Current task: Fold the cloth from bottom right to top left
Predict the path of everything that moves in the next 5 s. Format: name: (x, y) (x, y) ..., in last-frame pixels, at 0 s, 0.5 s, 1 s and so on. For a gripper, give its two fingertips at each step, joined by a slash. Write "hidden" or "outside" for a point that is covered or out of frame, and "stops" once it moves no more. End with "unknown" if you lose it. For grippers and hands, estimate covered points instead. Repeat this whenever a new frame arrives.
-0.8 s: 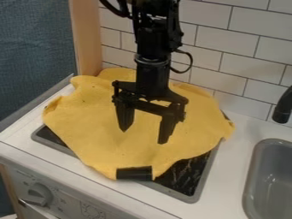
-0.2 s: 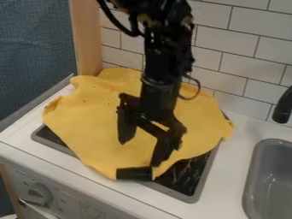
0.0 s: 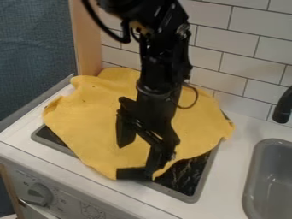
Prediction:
yellow cloth: (133, 120) (133, 120) (133, 120) (134, 120) (133, 119) (133, 118) (134, 115) (136, 111) (136, 110) (136, 111) (136, 112)
black robot gripper: (120, 147)/(148, 178) (133, 162)/(152, 191) (142, 171)/(154, 194) (145, 171)/(152, 182) (148, 163)/(153, 170) (150, 152)/(155, 159) (157, 127)/(162, 132) (160, 105)/(164, 109) (156, 108)/(160, 112) (150, 113)/(158, 120) (143, 109)/(161, 124)

